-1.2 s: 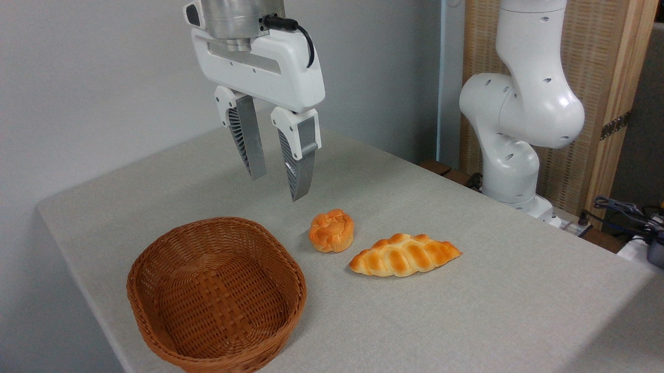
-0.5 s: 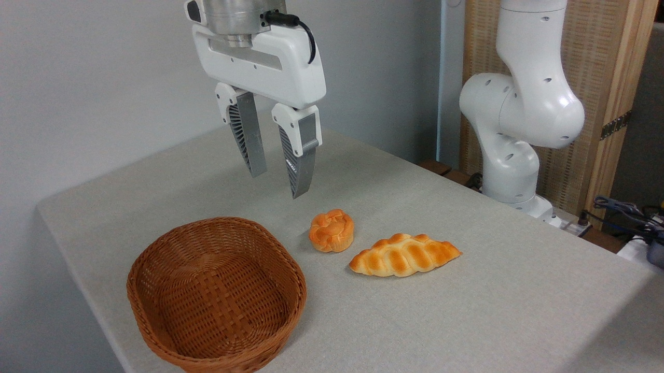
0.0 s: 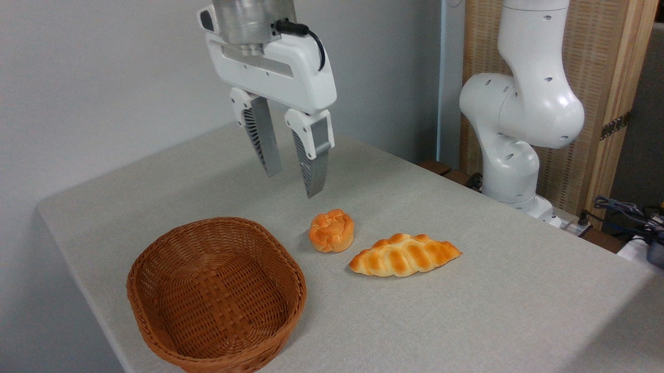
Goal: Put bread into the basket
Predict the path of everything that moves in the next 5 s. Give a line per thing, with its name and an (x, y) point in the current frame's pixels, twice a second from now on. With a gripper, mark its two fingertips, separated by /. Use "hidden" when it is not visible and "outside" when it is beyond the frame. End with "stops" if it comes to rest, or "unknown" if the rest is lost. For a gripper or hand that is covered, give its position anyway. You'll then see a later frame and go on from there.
round bread roll: (332, 231) (332, 231) (332, 231) (331, 227) (329, 222) (329, 222) (328, 222) (283, 228) (238, 234) (213, 243) (216, 256)
robot gripper: (274, 175)/(314, 195) (308, 185)/(338, 208) (320, 200)/(346, 224) (321, 210)/(345, 234) (321, 220)/(343, 243) (324, 223)/(340, 240) (326, 225)/(337, 237) (282, 231)/(292, 244) (238, 237)/(247, 250) (208, 236)/(218, 253) (198, 225)/(212, 250)

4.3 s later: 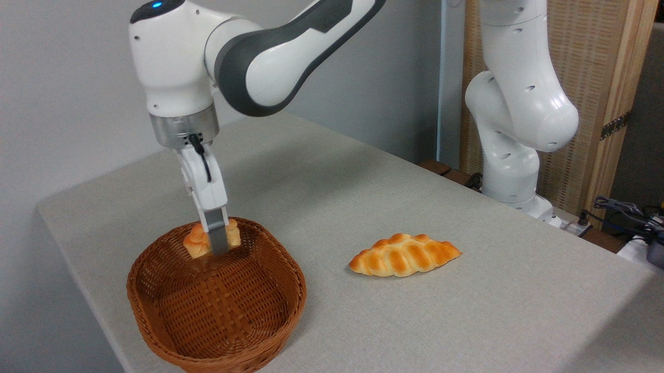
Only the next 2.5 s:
round bread roll: (212, 237) (215, 251) (218, 265) stops
robot gripper: (212, 240)/(220, 254) (202, 230)/(214, 251) (193, 219)/(209, 248) (206, 206)/(227, 235) (224, 193)/(252, 220) (242, 180)/(277, 204)

